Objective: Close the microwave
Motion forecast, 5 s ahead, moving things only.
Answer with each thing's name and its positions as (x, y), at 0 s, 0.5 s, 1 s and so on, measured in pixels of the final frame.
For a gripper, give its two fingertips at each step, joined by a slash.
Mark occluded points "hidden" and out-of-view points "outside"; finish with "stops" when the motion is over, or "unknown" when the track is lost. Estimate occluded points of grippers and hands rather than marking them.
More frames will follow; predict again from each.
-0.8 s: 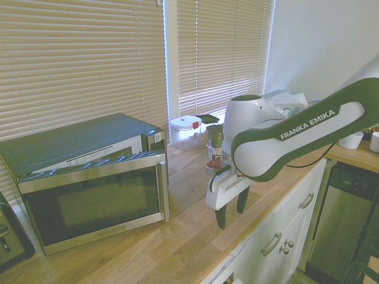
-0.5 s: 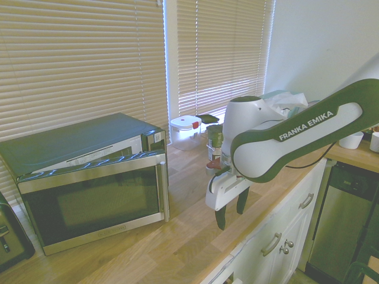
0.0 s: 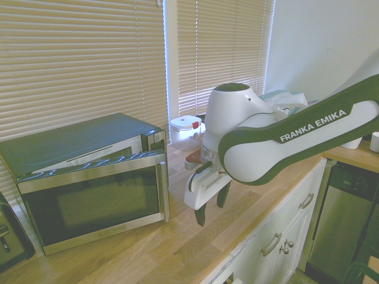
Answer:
microwave door: (99, 202) (99, 202) (99, 202) (98, 198) (97, 195) (96, 192) stops
robot gripper: (202, 226)/(220, 208) (171, 223)/(192, 202) (141, 211)/(166, 190) (124, 195)/(151, 177) (117, 184)/(145, 168) (112, 175)/(139, 162) (109, 172)/(137, 160) (107, 170)/(135, 158) (112, 165)/(138, 155) (131, 170)/(155, 161) (163, 187)/(185, 176)

